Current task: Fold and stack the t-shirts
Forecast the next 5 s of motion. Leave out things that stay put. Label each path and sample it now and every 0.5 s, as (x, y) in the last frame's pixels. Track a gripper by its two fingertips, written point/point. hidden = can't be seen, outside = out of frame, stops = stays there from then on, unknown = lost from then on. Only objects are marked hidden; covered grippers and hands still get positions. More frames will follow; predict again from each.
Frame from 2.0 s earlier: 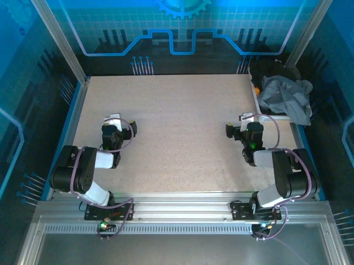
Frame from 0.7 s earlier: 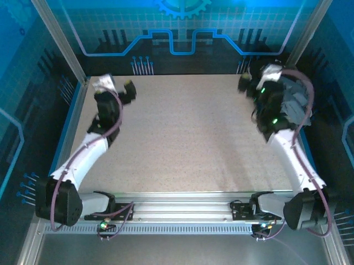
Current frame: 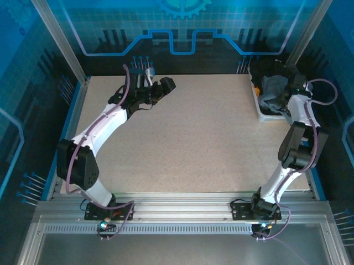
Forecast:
grey t-shirt: (284, 98) (280, 88) (243, 72) (179, 113) (176, 112) (176, 112) (175, 112) (168, 114) (158, 122) (159, 121) (164, 113)
robot's left gripper: (164, 94)/(174, 86) (168, 95)/(174, 89) (148, 95)/(156, 88) (128, 105)/(138, 96) (165, 131)/(175, 122) (184, 132)/(190, 123) (183, 121)/(183, 121) (135, 122)/(135, 121) (125, 137)/(125, 137) (126, 130)/(126, 130) (128, 99)/(128, 99)
robot's right gripper: (283, 102)/(291, 111) (283, 79)/(284, 80) (253, 26)/(255, 27) (158, 92)/(172, 91) (217, 118)/(227, 123) (221, 119)/(231, 125) (219, 121)/(229, 127) (212, 123)/(221, 129) (198, 128)/(206, 134) (199, 124)/(204, 127) (207, 102)/(208, 102)

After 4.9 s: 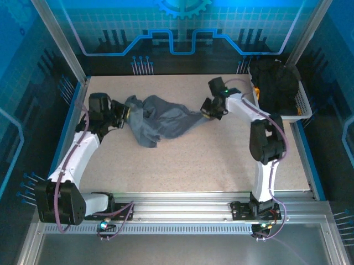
grey t-shirt: (161, 119) (175, 92) (170, 88) (185, 115) (178, 129) (178, 129) (179, 129) (183, 129) (188, 129) stops
robot's left gripper: (128, 109)/(128, 109) (118, 61)/(118, 61) (90, 39)/(90, 38) (134, 76)/(135, 66) (118, 129)/(124, 119) (115, 143)/(120, 136) (116, 139)/(122, 132) (117, 137)/(123, 129) (121, 143)/(128, 135) (128, 153)/(137, 148) (131, 151)/(132, 150)
robot's right gripper: (205, 114)/(206, 115) (232, 61)/(232, 61) (276, 50)/(277, 51) (232, 46)/(239, 51) (219, 103)/(227, 108) (224, 148)/(232, 153) (232, 162)/(240, 168) (239, 160)/(239, 160) (253, 155)/(254, 155) (252, 155)/(252, 155) (249, 153)/(250, 154)

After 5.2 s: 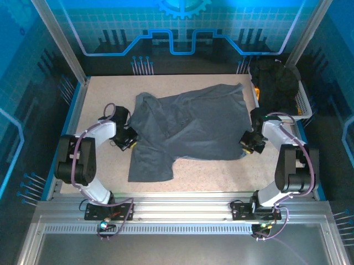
grey t-shirt: (188, 129) (184, 95) (181, 74) (177, 58) (174, 48) (171, 83) (169, 114) (168, 116) (167, 119) (166, 120) (169, 123)
robot's left gripper: (134, 144)/(134, 144) (125, 80)/(125, 80) (81, 41)/(81, 41) (94, 25)/(94, 24) (80, 3)/(80, 2) (112, 110)/(113, 101) (122, 153)/(128, 143) (133, 179)/(139, 170) (133, 175)/(133, 175) (128, 174)/(128, 174) (127, 174)/(128, 174)
robot's right gripper: (246, 150)/(246, 150) (247, 83)/(247, 83) (283, 55)/(283, 55) (266, 25)/(266, 25) (270, 13)/(270, 14) (253, 104)/(258, 110) (243, 131)/(252, 137) (237, 133)/(246, 139) (235, 135)/(244, 140) (235, 144)/(242, 148) (241, 145)/(241, 145)

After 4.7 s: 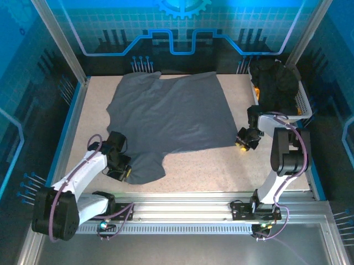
grey t-shirt: (166, 120) (172, 125) (178, 130) (181, 127) (181, 122) stops
robot's left gripper: (127, 174)/(127, 174) (127, 173)/(127, 173) (125, 174)/(125, 174) (122, 157)/(122, 157) (128, 130)/(128, 130) (129, 120)/(129, 120) (132, 117)/(134, 114) (119, 139)/(126, 131) (119, 153)/(125, 146) (123, 146)/(124, 145) (119, 147)/(119, 147)
robot's right gripper: (238, 145)/(241, 148) (249, 152)/(249, 152) (251, 166)/(252, 167) (254, 162)/(255, 162) (251, 138)/(251, 138) (249, 129)/(249, 129) (245, 124)/(248, 126) (243, 131)/(254, 137) (243, 145)/(252, 153) (244, 149)/(248, 153) (249, 148)/(249, 148)

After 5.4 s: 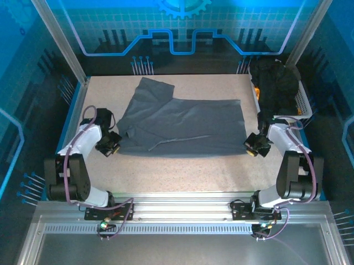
grey t-shirt: (180, 125) (180, 129) (179, 133) stops
robot's left gripper: (115, 150)/(115, 150) (113, 165)/(117, 161) (125, 158)/(131, 148) (146, 164)/(149, 156) (148, 165)/(150, 158) (150, 151)/(150, 150) (160, 132)/(160, 132) (160, 130)/(160, 130) (162, 126)/(163, 125) (143, 128)/(155, 124) (149, 128)/(154, 123)
robot's right gripper: (250, 153)/(250, 153) (247, 168)/(251, 171) (212, 139)/(222, 144) (201, 139)/(209, 143) (200, 138)/(206, 141) (202, 139)/(205, 141) (204, 138)/(207, 140) (205, 139)/(209, 140) (204, 137)/(207, 139) (203, 136)/(206, 138) (202, 133)/(206, 136)

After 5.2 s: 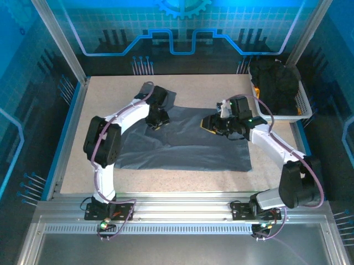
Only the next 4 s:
grey t-shirt: (179, 136) (179, 136) (179, 136) (179, 136) (179, 136) (179, 136) (179, 136) (174, 137) (164, 141)
robot's left gripper: (159, 127)/(165, 124) (161, 129)/(167, 129) (162, 130)/(165, 130) (166, 130)/(166, 130) (169, 127)/(169, 127) (166, 126)/(173, 126) (133, 147)/(137, 144) (125, 155)/(128, 152) (112, 155)/(116, 149)
robot's right gripper: (201, 125)/(206, 128) (201, 121)/(205, 124) (201, 121)/(205, 124) (201, 121)/(205, 124) (201, 122)/(205, 124) (204, 124)/(208, 127) (220, 149)/(226, 152) (215, 161)/(221, 162) (204, 158)/(212, 159)

